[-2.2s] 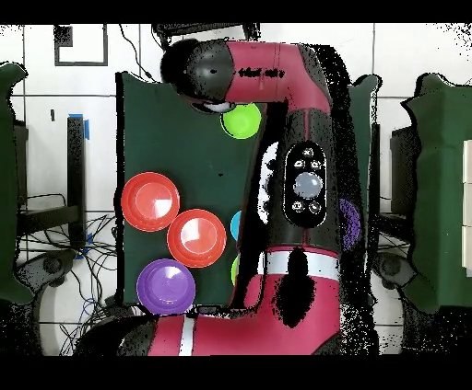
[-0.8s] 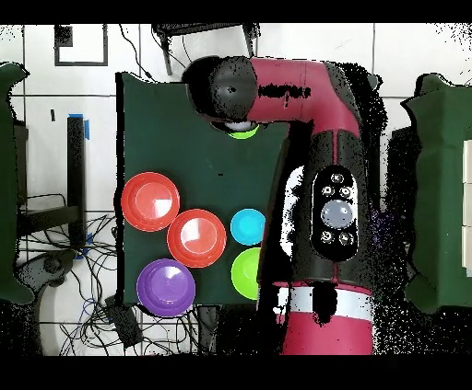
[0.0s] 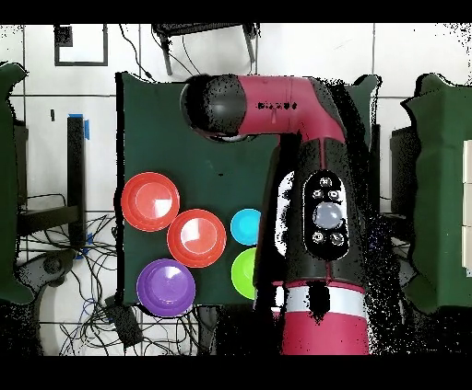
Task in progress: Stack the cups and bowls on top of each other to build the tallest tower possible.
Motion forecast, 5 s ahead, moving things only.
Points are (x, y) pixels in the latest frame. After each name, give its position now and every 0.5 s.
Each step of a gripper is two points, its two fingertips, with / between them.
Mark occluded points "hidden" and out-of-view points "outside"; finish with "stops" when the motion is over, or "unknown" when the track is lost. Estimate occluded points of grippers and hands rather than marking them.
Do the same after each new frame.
red cup: hidden hidden hidden hidden hidden hidden hidden (240, 99) (232, 102) stops
gripper: (241, 106)/(241, 106) (234, 107)/(234, 107) (234, 105)/(234, 105) (237, 101)/(237, 101) (237, 98)/(237, 98) (236, 101)/(236, 101) (233, 99)/(233, 99) (226, 97)/(226, 97) (218, 102)/(218, 102) (216, 104)/(216, 104) (218, 101)/(218, 101)

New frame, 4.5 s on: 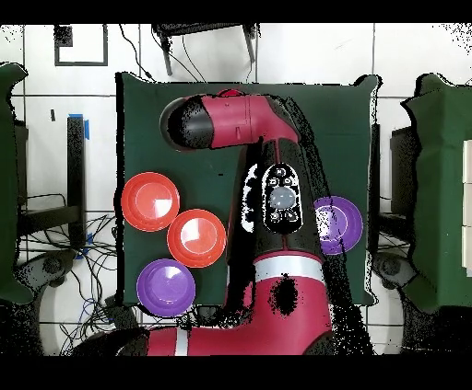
red cup: (230, 104) (233, 102) (234, 102) (232, 111) (234, 120) (237, 123) (239, 124) (237, 124) (235, 121) (240, 111) (254, 102)
gripper: (217, 104)/(217, 104) (218, 101)/(218, 101) (221, 101)/(221, 101) (220, 110)/(220, 110) (220, 120)/(220, 120) (224, 123)/(224, 123) (227, 123)/(227, 123) (224, 123)/(224, 123) (221, 123)/(221, 123) (225, 110)/(225, 110) (240, 100)/(240, 100)

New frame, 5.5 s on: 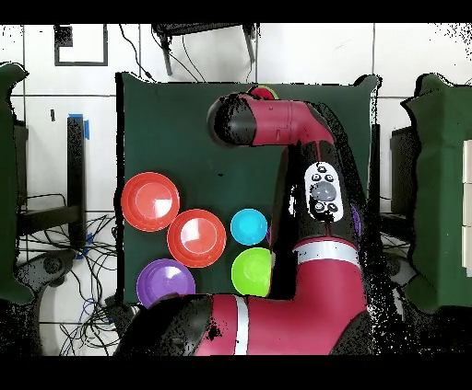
red cup: (260, 102) (259, 107) (257, 111) (255, 111) (252, 110) (250, 111) (248, 113) (245, 116) stops
green cup: (260, 105) (259, 107) (258, 114) (257, 112) (255, 111) (252, 111) (250, 112) (240, 118) stops
gripper: (246, 101)/(246, 101) (245, 105)/(245, 105) (243, 110)/(243, 110) (241, 109)/(241, 109) (238, 109)/(238, 109) (237, 109)/(237, 109) (234, 111)/(234, 111) (231, 115)/(231, 115) stops

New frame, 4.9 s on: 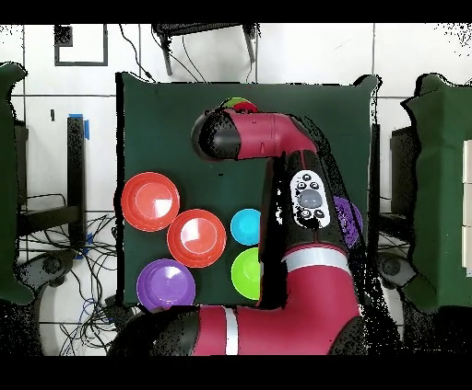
red cup: (244, 116) (244, 116) (244, 116) (237, 115) (229, 114) (230, 114) (234, 116) (237, 116) stops
gripper: (231, 114)/(231, 114) (231, 114)/(231, 114) (231, 114)/(231, 114) (223, 115)/(223, 115) (216, 114)/(216, 114) (216, 114)/(216, 114) (222, 115)/(222, 115) (223, 115)/(223, 115) stops

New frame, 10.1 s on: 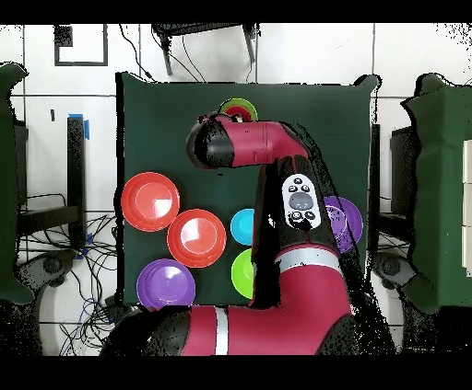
gripper: (218, 117)/(233, 117) (218, 117)/(233, 117) (218, 116)/(233, 115) (216, 113)/(232, 112) (218, 111)/(235, 110) (219, 120)/(237, 120) (211, 162)/(228, 161) (211, 194)/(227, 193) (244, 211)/(260, 211) (300, 238)/(314, 242) (295, 245)/(309, 249)

